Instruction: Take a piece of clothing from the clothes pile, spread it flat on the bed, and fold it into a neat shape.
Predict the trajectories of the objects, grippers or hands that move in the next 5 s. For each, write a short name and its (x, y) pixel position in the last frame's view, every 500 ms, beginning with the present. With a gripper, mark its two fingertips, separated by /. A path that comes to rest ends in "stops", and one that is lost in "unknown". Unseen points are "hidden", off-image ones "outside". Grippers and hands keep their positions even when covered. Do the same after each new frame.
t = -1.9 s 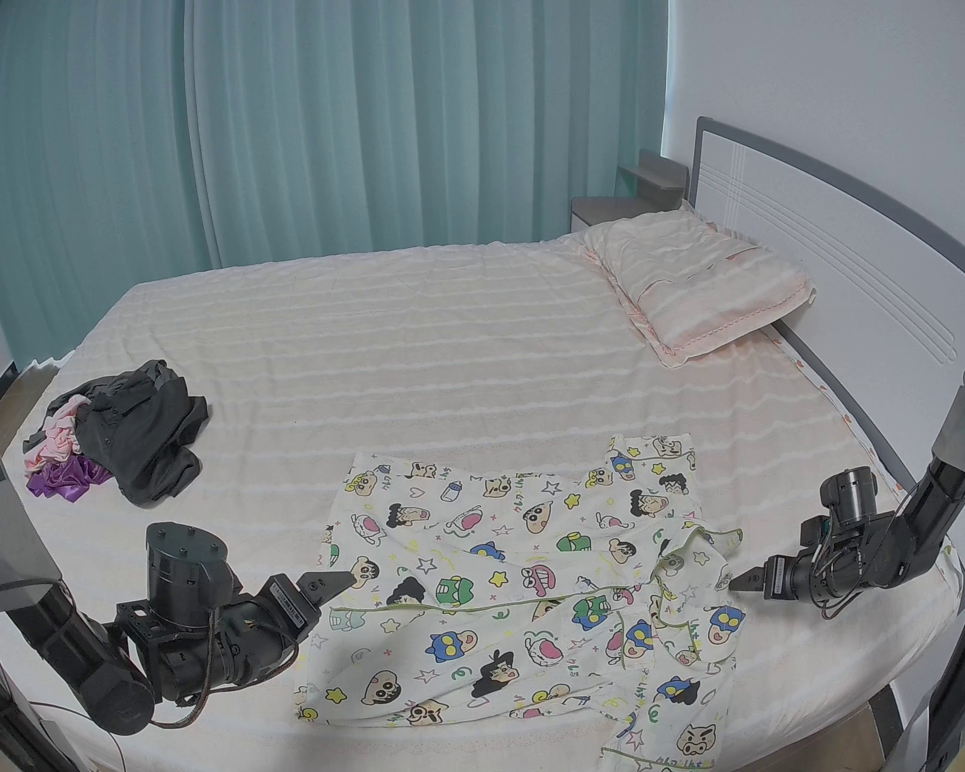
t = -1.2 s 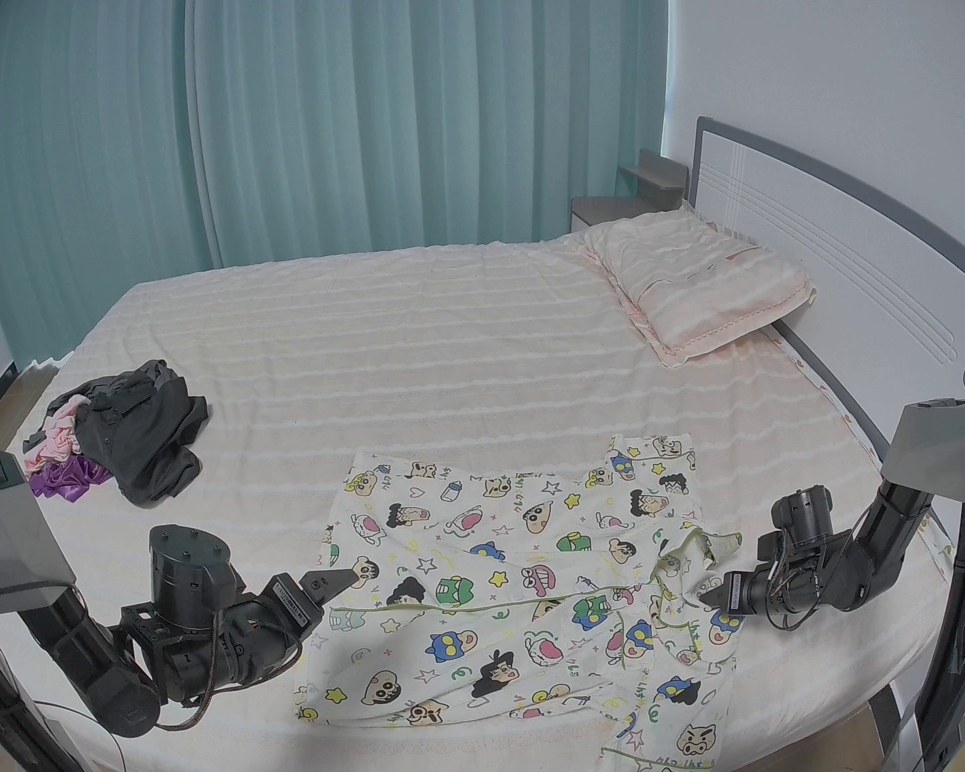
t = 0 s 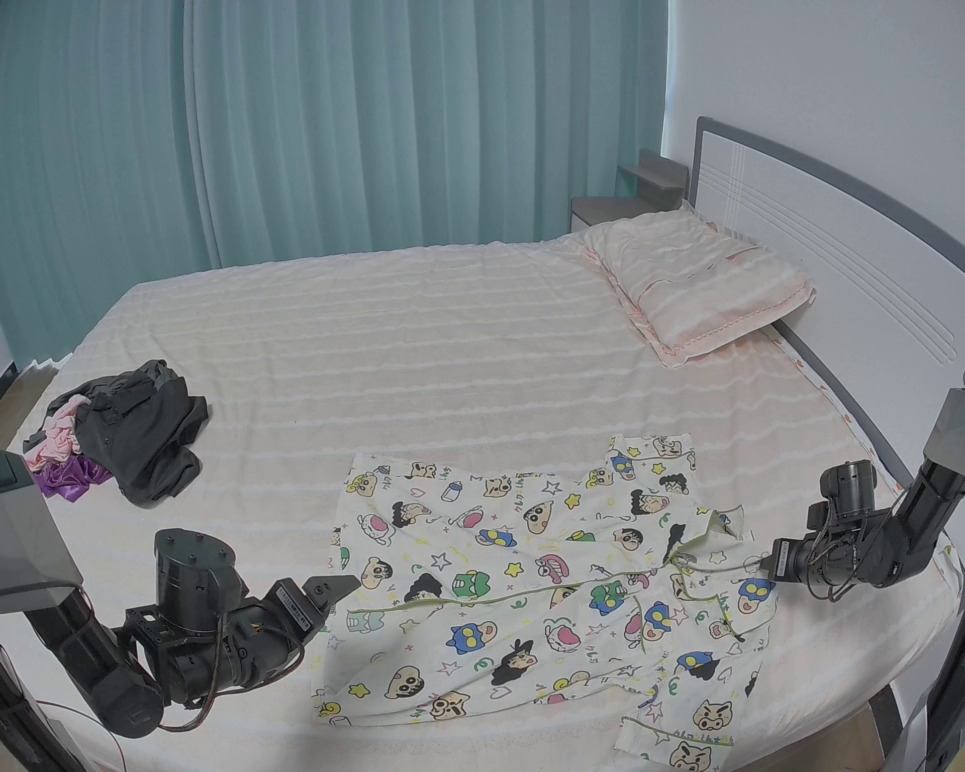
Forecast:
robot's left gripper: (309, 634)/(355, 584) (326, 663)/(380, 621) (336, 648)/(396, 617) (359, 669)/(419, 644) (393, 694)/(459, 674) (411, 728)/(483, 721) (415, 722)/(489, 715) (409, 751)/(486, 755) (397, 698)/(470, 688) (373, 695)/(435, 667) (376, 711)/(440, 687)
robot's right gripper: (765, 563)/(786, 565) (761, 538)/(815, 546) (747, 537)/(804, 540) (743, 533)/(801, 535) (741, 534)/(799, 536) (737, 539)/(796, 539) stops

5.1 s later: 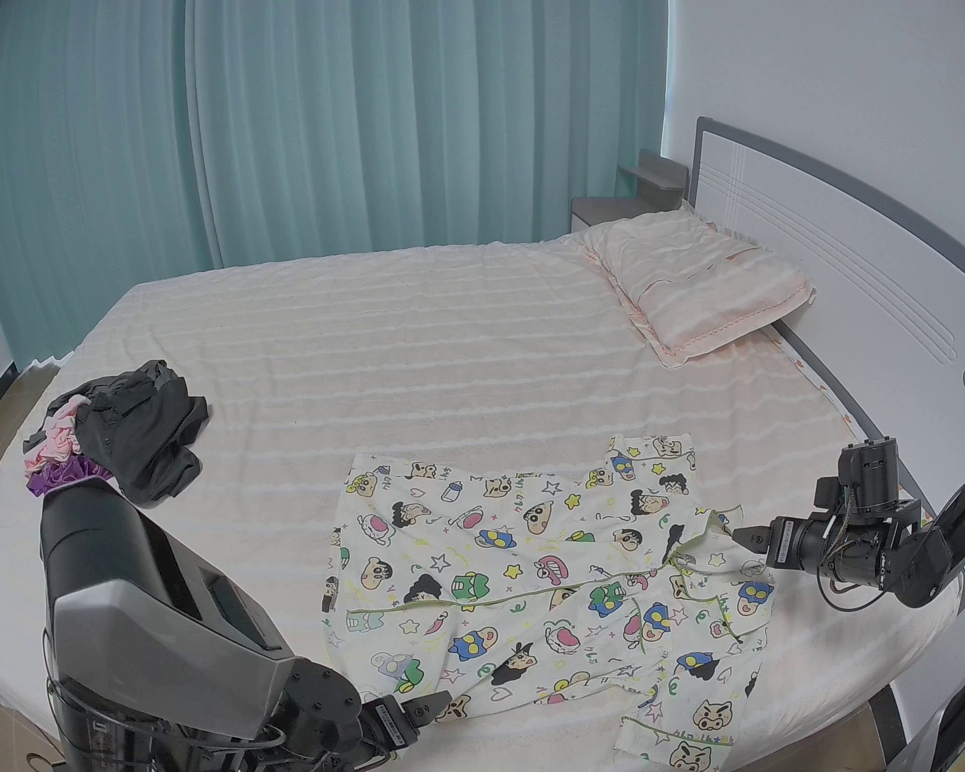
robot's left gripper: (379, 717)/(443, 694) (384, 715)/(424, 700) (375, 680)/(378, 678) (329, 632)/(332, 631) (317, 604)/(320, 603) (302, 594)/(318, 590) (267, 606)/(319, 584) (271, 599)/(306, 555) stops
robot's right gripper: (737, 534)/(795, 541) (736, 534)/(794, 540) (737, 532)/(796, 538) (740, 528)/(798, 535) (740, 528)/(798, 535) (740, 531)/(799, 537) (743, 525)/(800, 534) (709, 477)/(755, 513) (673, 515)/(729, 545) (674, 520)/(708, 536) (680, 508)/(683, 509)

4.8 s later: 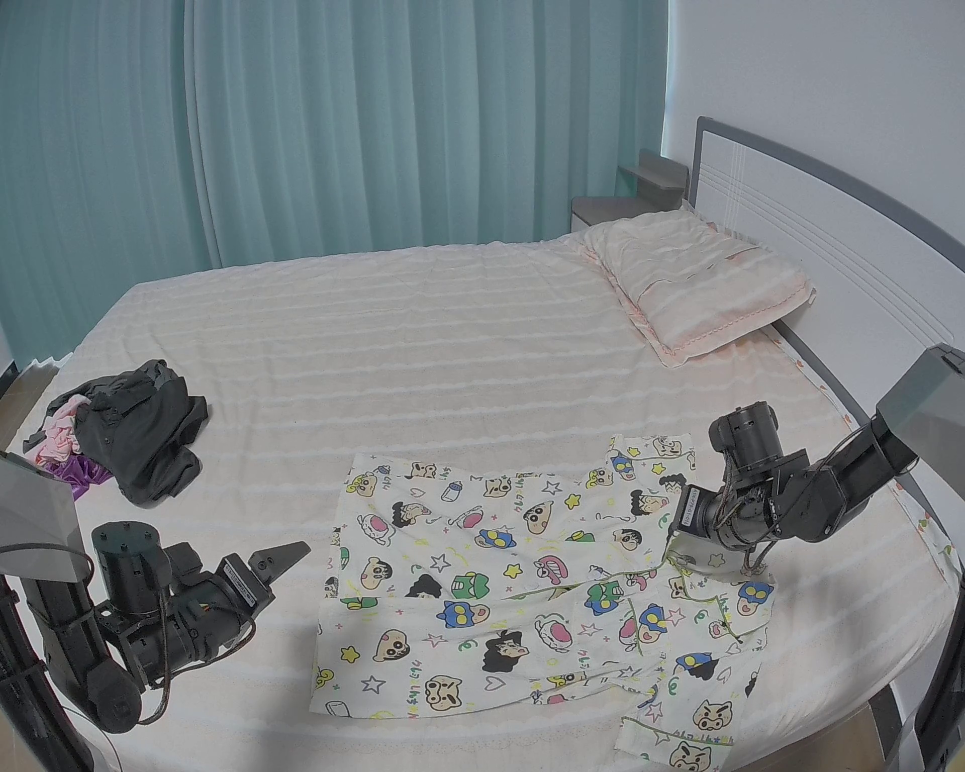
white cartoon-print pajama shirt: (552, 597) (550, 597) (550, 597) (550, 597) (550, 597) (550, 597) (550, 597) (550, 597) (550, 597) (550, 597) (550, 574)
robot's left gripper: (272, 594)/(305, 549) (272, 597)/(307, 553) (273, 603)/(308, 558) (274, 604)/(309, 560) (274, 604)/(310, 560) (274, 604)/(309, 560) (275, 604)/(309, 559) (274, 584)/(307, 537) (294, 566)/(339, 519) (308, 630)/(361, 594) (320, 688)/(373, 649)
robot's right gripper: (687, 524)/(690, 525) (661, 491)/(663, 492) (622, 488)/(669, 503) (645, 488)/(702, 511) (664, 492)/(721, 512) (643, 453)/(696, 480) (666, 437)/(716, 469) (671, 436)/(720, 467) (670, 451)/(719, 482) (710, 458)/(759, 492) (748, 523)/(796, 556)

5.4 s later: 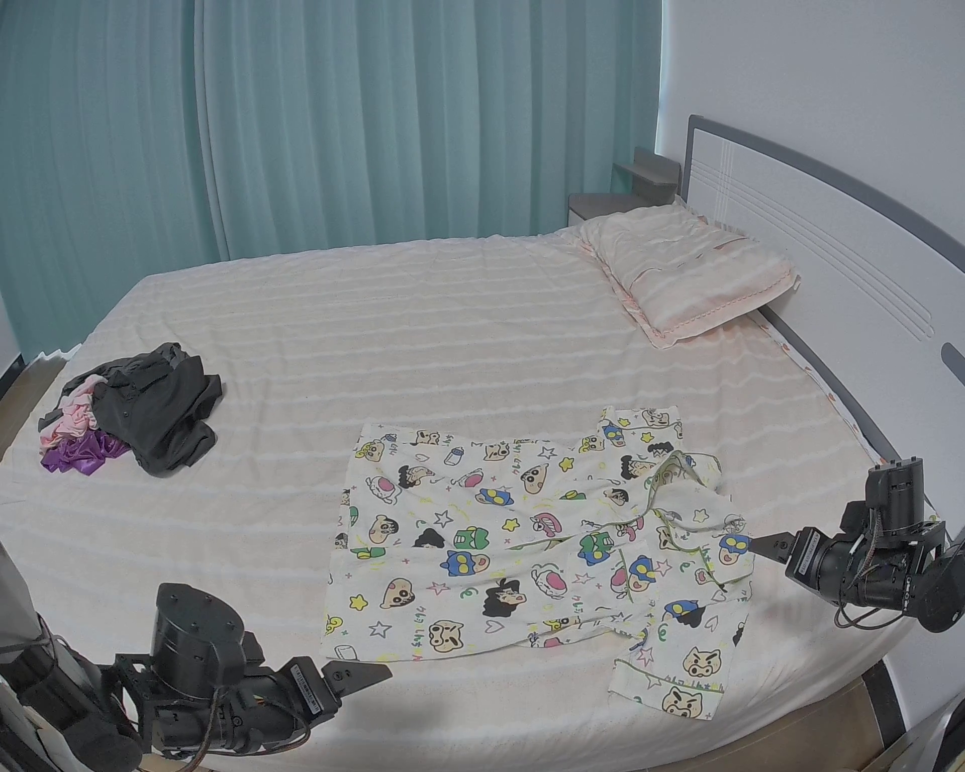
white cartoon-print pajama shirt: (549, 552) (549, 540) (549, 540) (550, 537) (553, 526) (553, 525) (552, 525) (550, 528) (549, 541) (546, 553) (544, 562)
robot's left gripper: (329, 712)/(385, 674) (340, 671)/(396, 627) (331, 649)/(386, 609) (340, 615)/(343, 613) (313, 573)/(315, 571) (308, 566)/(310, 564) (307, 565)/(309, 563) (305, 570)/(307, 567) (301, 599)/(303, 597) (304, 648)/(307, 647) (310, 694)/(313, 693)
robot's right gripper: (752, 545)/(799, 576) (743, 551)/(790, 582) (735, 570)/(783, 599) (701, 660)/(758, 666) (675, 640)/(731, 655) (677, 645)/(733, 654) (661, 652)/(720, 655) (703, 658)/(705, 658) (735, 673)/(738, 672) (755, 676)/(758, 676) (760, 691)/(763, 691)

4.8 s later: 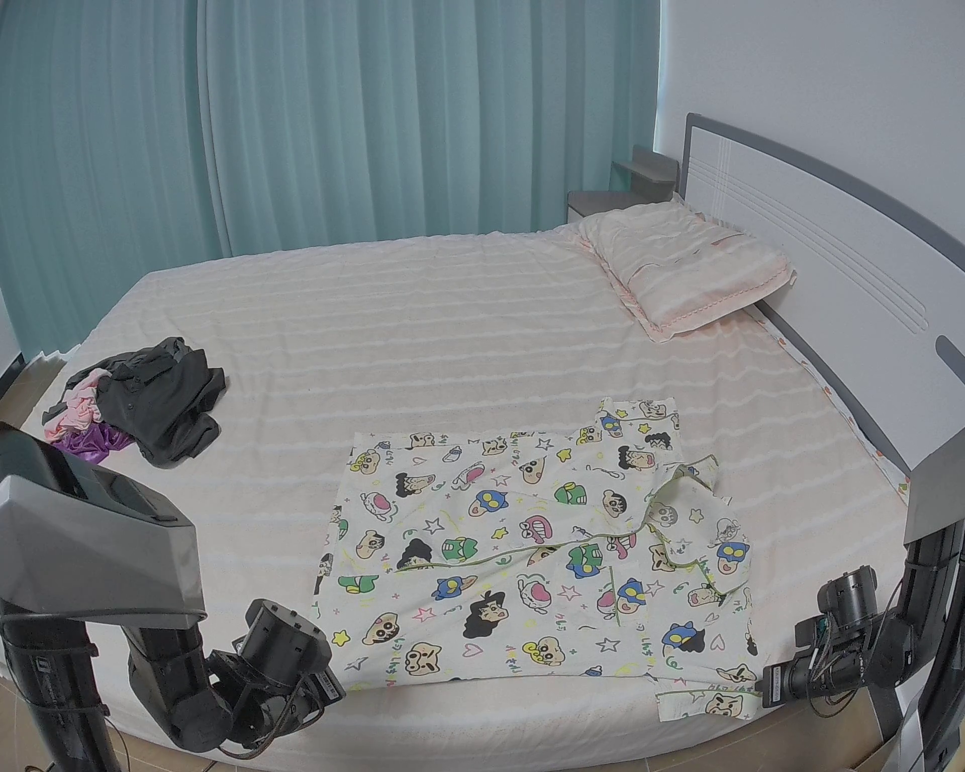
white cartoon-print pajama shirt: (544, 559) (543, 563) (543, 561) (543, 561) (544, 561) (551, 570) (553, 575) (549, 576) (549, 576) (549, 576) (524, 578)
robot's left gripper: (313, 683)/(315, 682) (311, 694)/(314, 693) (314, 685)/(317, 684) (314, 684)/(317, 682) (317, 677)/(319, 676) (320, 687)/(323, 686) (319, 701)/(323, 700) (278, 700)/(337, 669) (256, 625)/(279, 561) (244, 600)/(247, 524) (250, 598)/(252, 522)
robot's right gripper: (759, 686)/(762, 685) (761, 692)/(763, 691) (741, 686)/(760, 681) (705, 688)/(760, 667) (733, 691)/(736, 690) (759, 707)/(761, 705) (770, 715)/(773, 712) (756, 692)/(808, 663) (750, 487)/(793, 517) (708, 456)/(748, 501) (708, 460)/(748, 504)

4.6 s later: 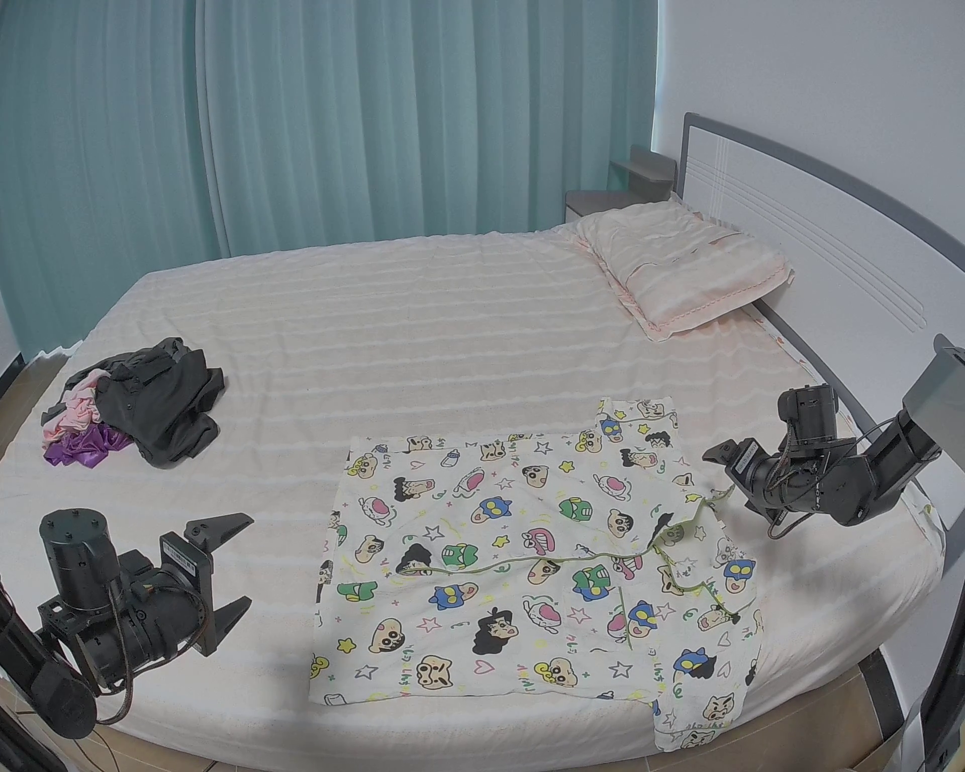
white cartoon-print pajama shirt: (549, 576) (518, 579) (487, 582) stops
robot's right gripper: (708, 458)/(747, 503) (704, 466)/(745, 509) (648, 480)/(697, 518) (652, 510)/(664, 518) (650, 487)/(653, 488) (619, 467)/(621, 468) (604, 464)/(606, 464) (598, 490)/(645, 502) (585, 430)/(646, 455) (561, 495)/(626, 514) (527, 503)/(591, 519)

